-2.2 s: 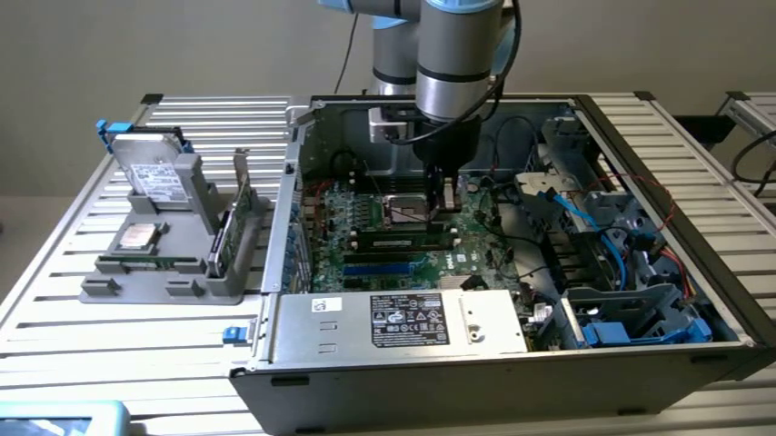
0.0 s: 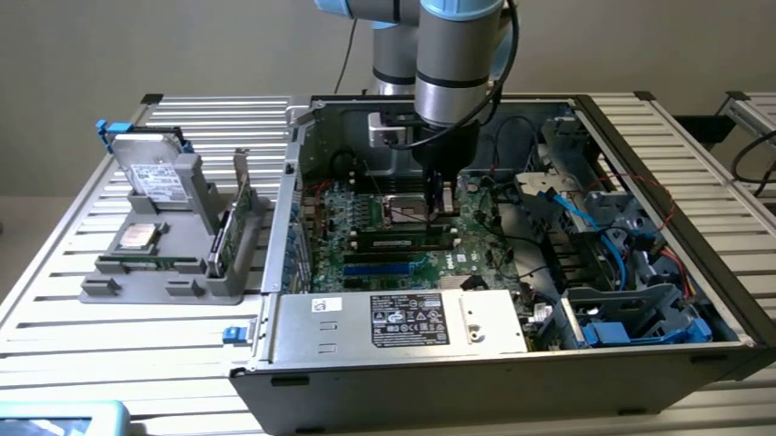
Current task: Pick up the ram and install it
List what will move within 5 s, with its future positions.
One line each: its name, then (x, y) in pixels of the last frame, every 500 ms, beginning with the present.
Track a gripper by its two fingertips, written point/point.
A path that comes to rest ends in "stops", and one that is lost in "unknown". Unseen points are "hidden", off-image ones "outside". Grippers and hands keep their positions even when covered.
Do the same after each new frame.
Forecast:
gripper: (433, 234)/(433, 234) (433, 234)/(433, 235) (433, 234)/(433, 235) (433, 235)/(433, 235) (433, 235)/(433, 235) (433, 235)/(433, 235) (432, 235)/(432, 235) (432, 232)/(432, 233) (425, 230)/(425, 230) (413, 230)/(413, 230) (404, 230)/(404, 230)

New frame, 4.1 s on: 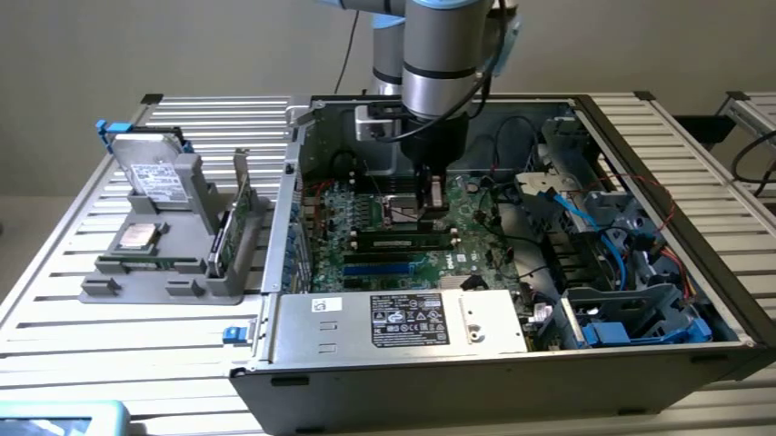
gripper: (423, 230)/(423, 230) (411, 230)/(411, 230) (402, 230)/(402, 230) (396, 231)/(396, 231) stops

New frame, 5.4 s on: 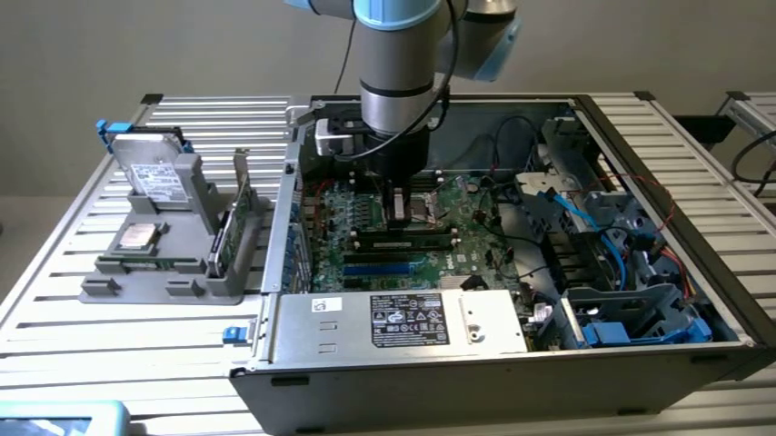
gripper: (395, 236)/(395, 236) (396, 231)/(396, 231) (399, 227)/(399, 228) (403, 227)/(403, 228) stops

